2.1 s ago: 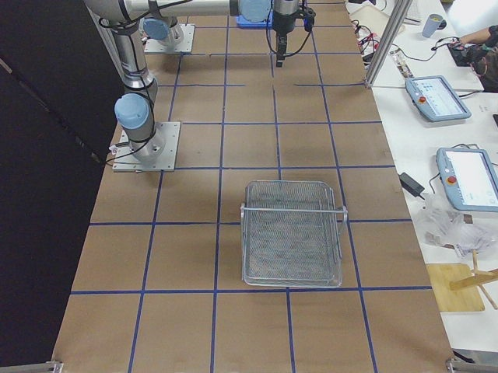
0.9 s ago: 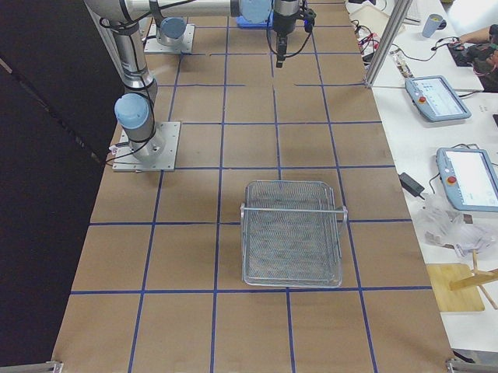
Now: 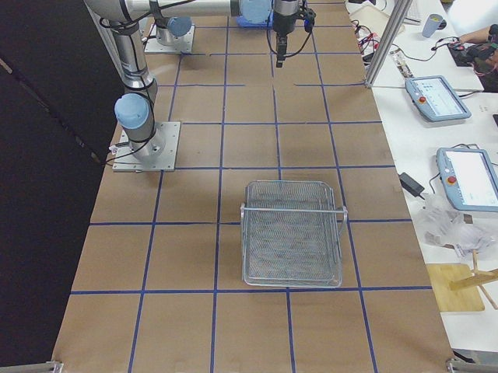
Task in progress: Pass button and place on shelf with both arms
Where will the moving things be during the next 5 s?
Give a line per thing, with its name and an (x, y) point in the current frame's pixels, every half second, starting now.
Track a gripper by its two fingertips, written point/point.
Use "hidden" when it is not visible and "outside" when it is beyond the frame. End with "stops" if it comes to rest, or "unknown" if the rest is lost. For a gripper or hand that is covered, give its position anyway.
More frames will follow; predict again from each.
black robot gripper: (279, 67)/(279, 61) (279, 67)/(279, 61) (279, 68)/(280, 61) (279, 68)/(280, 61) (280, 68)/(280, 62) (280, 68)/(281, 62) (280, 68)/(281, 62) (280, 69)/(283, 63) (283, 69)/(288, 63) (286, 70)/(293, 64) (280, 59)/(291, 59)

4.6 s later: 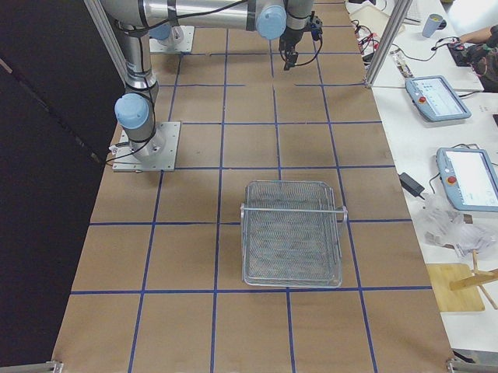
red-capped push button: hidden hidden hidden hidden hidden hidden (270, 23) (271, 23) (270, 23) (269, 24) (278, 38)
black robot gripper: (286, 70)/(293, 64) (278, 58)/(290, 58) (271, 45)/(287, 51) (264, 34)/(283, 44) (267, 26)/(273, 33) (266, 25)/(274, 30) (266, 23)/(275, 26) (266, 23)/(276, 24) (265, 23)/(275, 25) (265, 23)/(274, 25) (273, 37)/(282, 39)

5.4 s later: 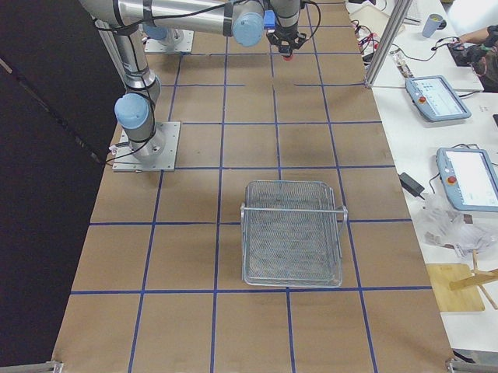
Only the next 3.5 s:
red-capped push button: (286, 53) (292, 101) (297, 150) (301, 194) (293, 211) (289, 222) stops
black robot gripper: (282, 51)/(291, 54) (287, 99)/(297, 102) (292, 148)/(302, 150) (295, 187)/(307, 190) (284, 171)/(306, 180) (277, 146)/(302, 156) (277, 110)/(291, 113) (276, 74)/(281, 71)

